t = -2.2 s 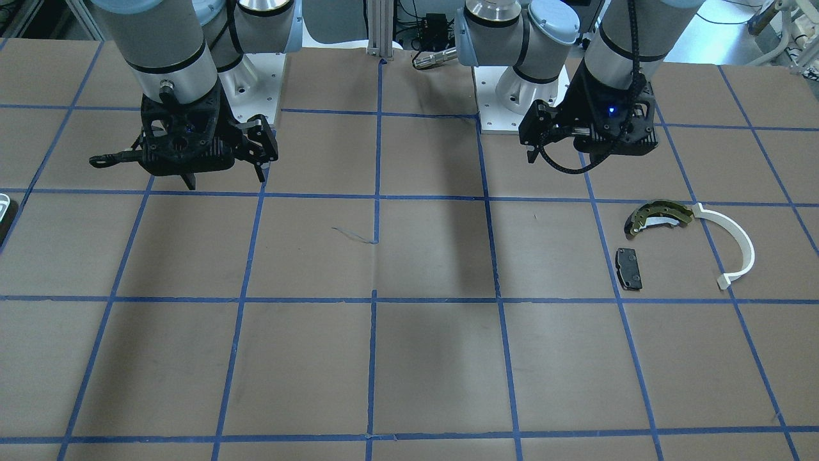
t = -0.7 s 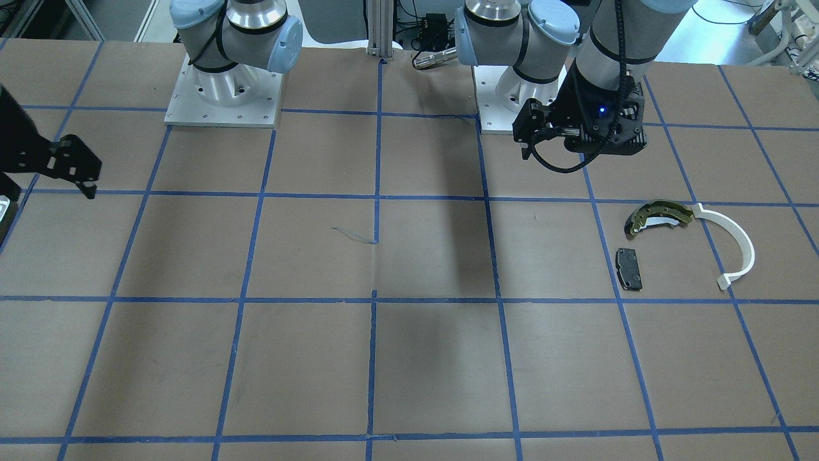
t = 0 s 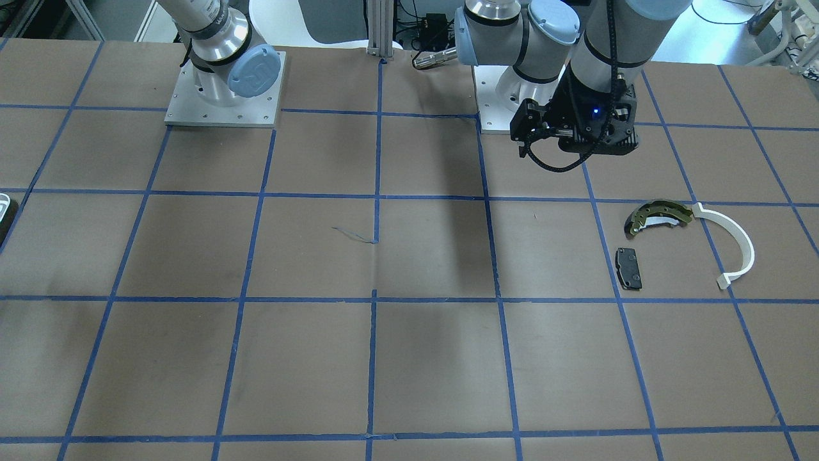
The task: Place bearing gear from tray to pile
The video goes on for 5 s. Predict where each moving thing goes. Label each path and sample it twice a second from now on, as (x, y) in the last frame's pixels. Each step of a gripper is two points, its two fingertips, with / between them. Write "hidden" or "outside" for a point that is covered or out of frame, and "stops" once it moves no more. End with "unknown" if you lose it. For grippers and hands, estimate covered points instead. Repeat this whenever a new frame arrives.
robot's right gripper: outside outside outside outside outside outside outside outside (38, 275)/(22, 277) (279, 281)/(265, 282) (404, 259)/(392, 261)

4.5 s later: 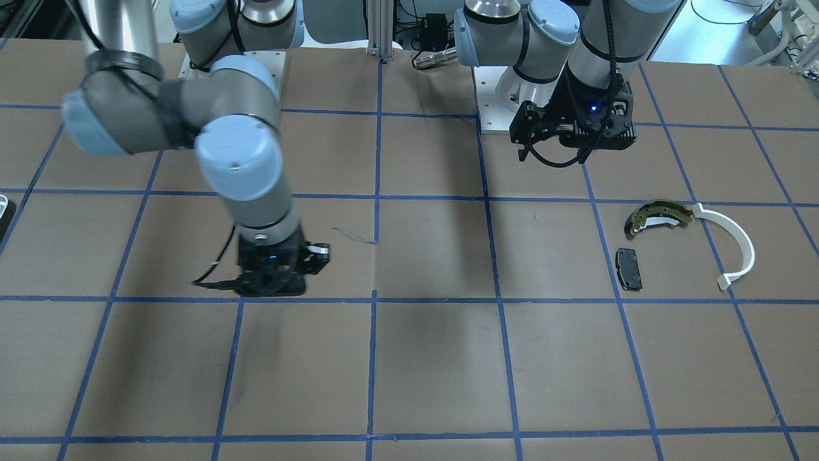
robot's left gripper: (576, 161)/(523, 159) (575, 162)/(522, 160) (576, 172)/(523, 169) (556, 191)/(504, 190) (486, 219)/(437, 214) (454, 248)/(408, 241) (441, 263)/(399, 255) (433, 264)/(401, 258) (430, 268)/(403, 262) (424, 268)/(409, 265) (433, 271)/(421, 270)
robot's right gripper: (292, 279)/(278, 280) (408, 258)/(397, 260) (414, 261)/(384, 268) (293, 270)/(239, 275) (113, 243)/(53, 259) outside outside outside outside outside outside

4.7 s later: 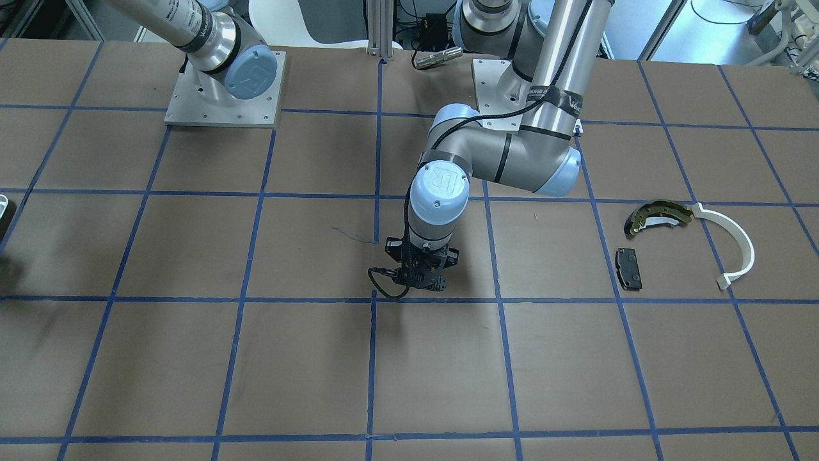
robot's left gripper: (423, 268)/(411, 266) (453, 275)/(441, 274) (560, 282)/(547, 280) (648, 264)/(635, 262) (680, 253)/(669, 251) (670, 257)/(659, 255) (666, 258)/(656, 256) (671, 262)/(653, 258) (694, 273)/(651, 264) (689, 276)/(642, 269) (635, 277)/(584, 274)
robot's right gripper: outside outside outside outside outside outside (105, 286)/(89, 293) (282, 277)/(268, 280) (402, 259)/(390, 259) (435, 248)/(418, 248) (400, 269)/(351, 268)

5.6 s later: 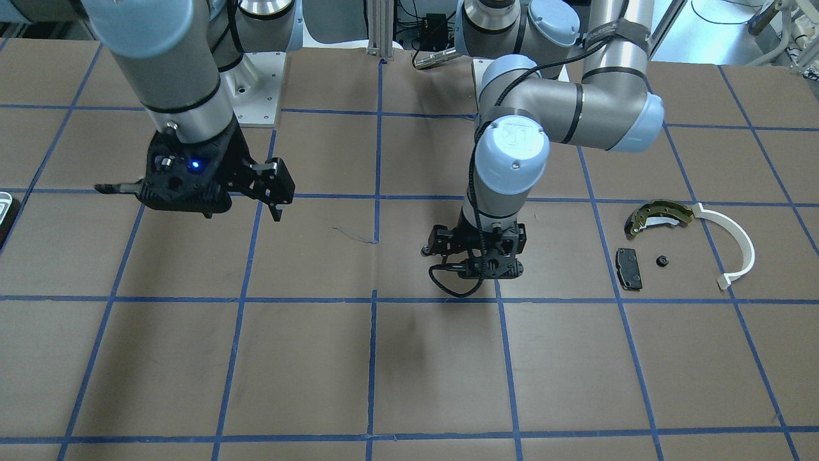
robot's left gripper: (496, 259)/(447, 259) (466, 253)/(421, 253) (458, 253)/(416, 252) (454, 252)/(413, 251) (449, 251)/(414, 250) (438, 250)/(418, 249) (446, 255)/(435, 255) (529, 265)/(517, 264) (644, 260)/(632, 258) (692, 242)/(680, 241) (683, 250)/(672, 248)
robot's right gripper: (277, 215)/(214, 212) (230, 174)/(162, 174) (220, 150)/(152, 148) (209, 157)/(139, 155) (223, 149)/(154, 148) (232, 150)/(165, 151) stops

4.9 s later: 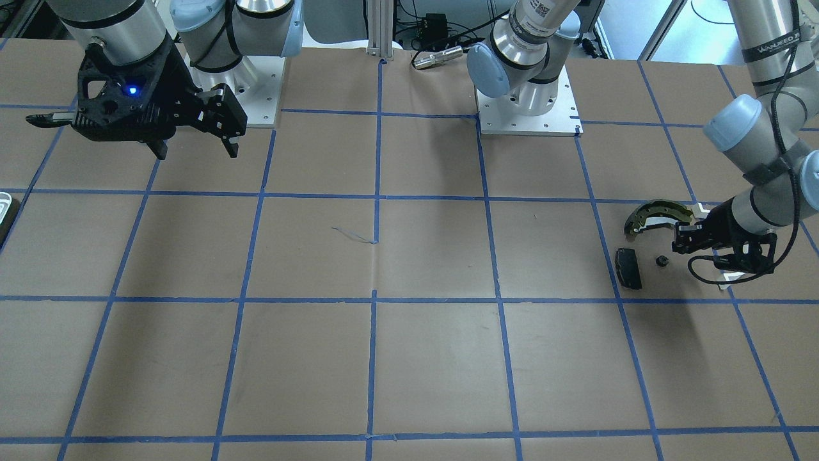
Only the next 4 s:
robot's left gripper: (683, 249)/(673, 247) (683, 254)/(673, 253) (683, 255)/(672, 254) (685, 257)/(663, 254) (714, 255)/(672, 251) (711, 247)/(664, 246) (652, 218)/(599, 216) (602, 167)/(545, 161) (585, 147)/(527, 139)

